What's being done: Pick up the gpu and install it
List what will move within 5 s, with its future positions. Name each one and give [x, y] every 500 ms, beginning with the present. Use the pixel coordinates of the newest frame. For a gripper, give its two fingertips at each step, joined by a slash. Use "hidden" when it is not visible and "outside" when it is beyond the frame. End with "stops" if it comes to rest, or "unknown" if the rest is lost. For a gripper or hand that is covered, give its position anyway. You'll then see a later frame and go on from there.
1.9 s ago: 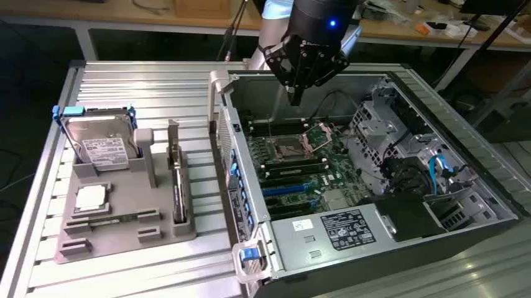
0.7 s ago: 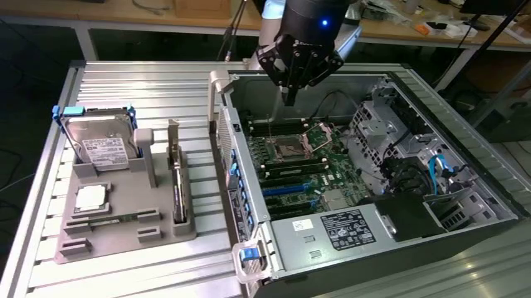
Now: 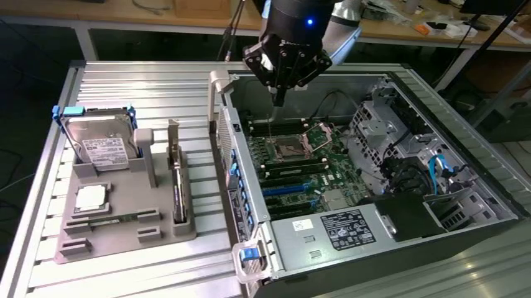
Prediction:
gripper: [277, 102]/[277, 102] [268, 103]/[267, 103] [255, 103]/[255, 103] [243, 104]/[243, 104] [230, 104]/[229, 104] [217, 105]/[217, 105] [203, 106]/[203, 106] [189, 106]/[188, 106] [175, 107]/[174, 107] [167, 108]/[166, 108] [167, 108]/[166, 108]

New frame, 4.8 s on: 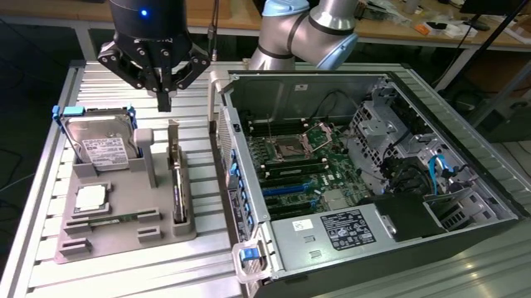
gripper: [167, 108]/[166, 108] [167, 108]/[166, 108] [167, 108]/[166, 108] [174, 107]/[159, 108] [180, 107]/[152, 107] [182, 107]/[149, 108] [181, 109]/[148, 111] [181, 113]/[149, 115] [181, 116]/[149, 119] [181, 118]/[149, 121] [181, 122]/[150, 124]

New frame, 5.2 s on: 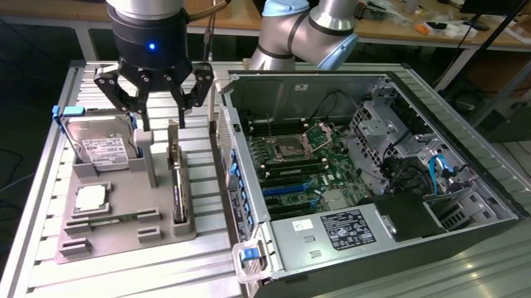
gripper: [182, 124]/[150, 126] [182, 129]/[151, 132] [183, 135]/[152, 138] [183, 142]/[153, 145] [184, 148]/[154, 151] [184, 154]/[154, 157] [185, 159]/[155, 163] [187, 164]/[158, 168] [191, 167]/[162, 171] [191, 173]/[163, 177] [192, 176]/[164, 181]

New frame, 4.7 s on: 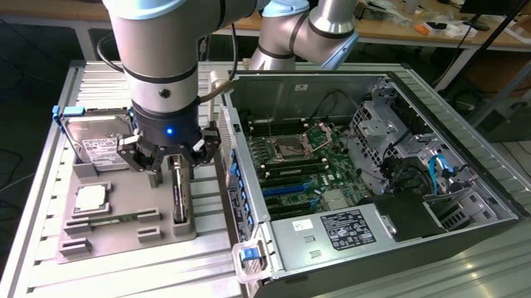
gripper: [191, 174]/[164, 178] [192, 178]/[164, 182] [192, 181]/[165, 185] stops

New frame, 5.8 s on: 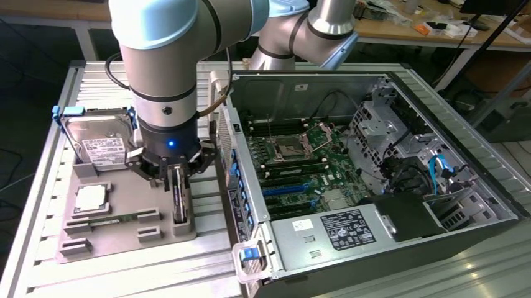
graphics card with metal bracket: [178, 180] [178, 180] [178, 180] [178, 180] [178, 180] [178, 179] [178, 178] [177, 176] [177, 172] [176, 169] [176, 166]
gripper: [189, 183]/[168, 186] [187, 184]/[171, 186] [185, 184]/[173, 186] [184, 184]/[174, 186] [184, 184]/[174, 186] [184, 184]/[174, 185] [184, 182]/[173, 183] [183, 179]/[173, 180] [183, 176]/[173, 178] [183, 173]/[172, 174] [182, 167]/[171, 168]

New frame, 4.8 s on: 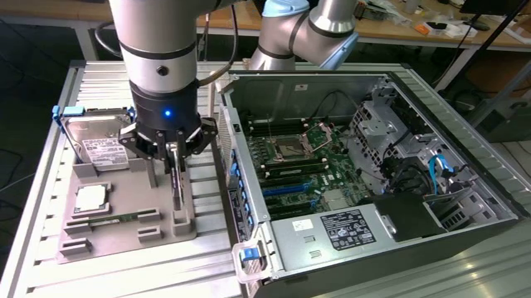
graphics card with metal bracket: [176, 167] [176, 165] [175, 163] [175, 158] [174, 152] [173, 145] [172, 138] [171, 131] [170, 124] [169, 116] [168, 111]
gripper: [182, 168]/[171, 169] [182, 165]/[171, 166] [182, 163]/[171, 164] [181, 159]/[170, 160] [181, 152]/[169, 153] [180, 144]/[168, 145] [179, 135]/[166, 136] [178, 127]/[165, 128] [178, 119]/[164, 120] [177, 111]/[163, 112] [176, 102]/[162, 103]

